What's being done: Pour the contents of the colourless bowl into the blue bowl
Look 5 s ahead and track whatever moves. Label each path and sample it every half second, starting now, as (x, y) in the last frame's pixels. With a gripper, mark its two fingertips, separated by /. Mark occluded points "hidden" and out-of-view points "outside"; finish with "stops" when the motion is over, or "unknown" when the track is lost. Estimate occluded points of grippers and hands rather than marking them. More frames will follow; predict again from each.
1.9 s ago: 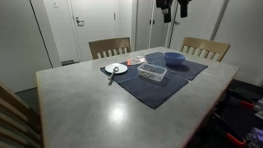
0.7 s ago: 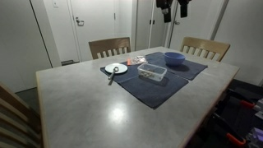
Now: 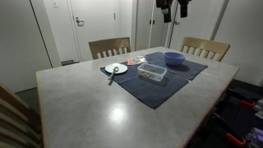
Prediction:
gripper: (182, 17)/(167, 21) (182, 17)/(167, 21) (182, 17)/(167, 21) (174, 18)/(155, 20) (170, 27)/(150, 27) (170, 39)/(150, 35) (166, 46)/(148, 41) (163, 48)/(146, 43) (163, 51)/(147, 46) (155, 53)/(140, 50) (149, 57)/(134, 54)

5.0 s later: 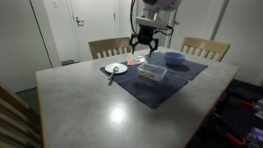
clear plastic container: (152, 72) (152, 72) (152, 72) (152, 72) (152, 72) (152, 72) (152, 72) (151, 71) (151, 70) (152, 69) (153, 66)
brown snack pieces: (148, 74) (148, 74) (148, 74) (148, 74) (148, 74) (148, 74) (148, 74) (147, 73) (148, 72) (148, 71) (150, 68)
gripper: (149, 57)/(134, 54) (147, 59)/(132, 57) (147, 62)/(132, 60) (147, 65)/(133, 63) (147, 70)/(133, 69) (145, 71)/(131, 69) (147, 68)/(134, 67) (143, 67)/(137, 66) (140, 66)/(139, 66) (140, 66)/(139, 66) (139, 64)/(138, 64)

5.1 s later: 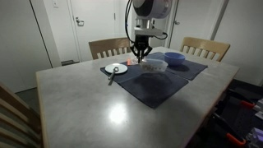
clear plastic container: (154, 65) (156, 60) (156, 60) (156, 59) (156, 57) (156, 55) (157, 52) (158, 51) (159, 51) stops
brown snack pieces: (150, 67) (153, 63) (153, 63) (152, 62) (152, 60) (153, 57) (154, 54) (155, 54) (156, 53) stops
gripper: (140, 63)/(139, 62) (142, 57)/(141, 57) (142, 58)/(141, 58) (144, 56)/(143, 56) (144, 53)/(143, 53) (146, 52)/(145, 52) (149, 49)/(148, 49) (152, 46)/(151, 46) stops

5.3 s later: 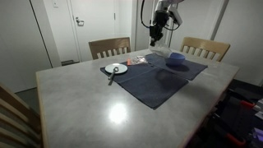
clear plastic container: (161, 50) (160, 46) (159, 43) (161, 42) (163, 42) (166, 40) (171, 38) (175, 37) (177, 37) (180, 37) (182, 37)
brown snack pieces: (158, 53) (159, 51) (159, 49) (160, 49) (162, 49) (164, 49) (168, 47) (171, 45) (173, 46) (176, 47) (177, 47)
gripper: (153, 46)/(152, 46) (154, 42)/(153, 42) (154, 37)/(154, 37) (157, 34)/(157, 33) (158, 34)/(157, 33) (161, 32)/(161, 31) (167, 29)/(167, 28) (173, 25)/(173, 24) (176, 25)/(176, 24) (181, 25)/(181, 24) (185, 26)/(185, 24)

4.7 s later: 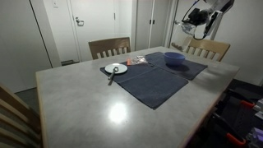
clear plastic container: (182, 37) (183, 37) (184, 36) (185, 35) (186, 34) (187, 34) (187, 33) (186, 32) (187, 30) (184, 28) (179, 28)
brown snack pieces: (177, 47) (177, 47) (177, 46) (178, 45) (178, 44) (178, 44) (178, 43) (178, 42) (180, 42) hidden hidden
gripper: (183, 25)/(184, 24) (185, 26)/(186, 25) (186, 26)/(187, 25) (189, 24)/(190, 23) (191, 23)/(192, 22) (193, 23)/(194, 22) (192, 23)/(193, 22) (192, 22)/(193, 21) (195, 20)/(196, 19) (195, 19)/(196, 18) (187, 18)/(188, 17)

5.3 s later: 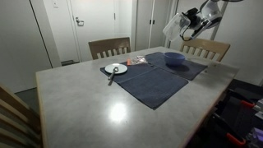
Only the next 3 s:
clear plastic container: (176, 27) (166, 31) (158, 38) (153, 45) (154, 53) (154, 62) (158, 69)
gripper: (181, 16)/(182, 15) (167, 20)/(168, 18) (154, 28)/(154, 26) (145, 36)/(144, 35) (146, 45)/(145, 44) (141, 55)/(140, 54) (145, 66)/(143, 66)

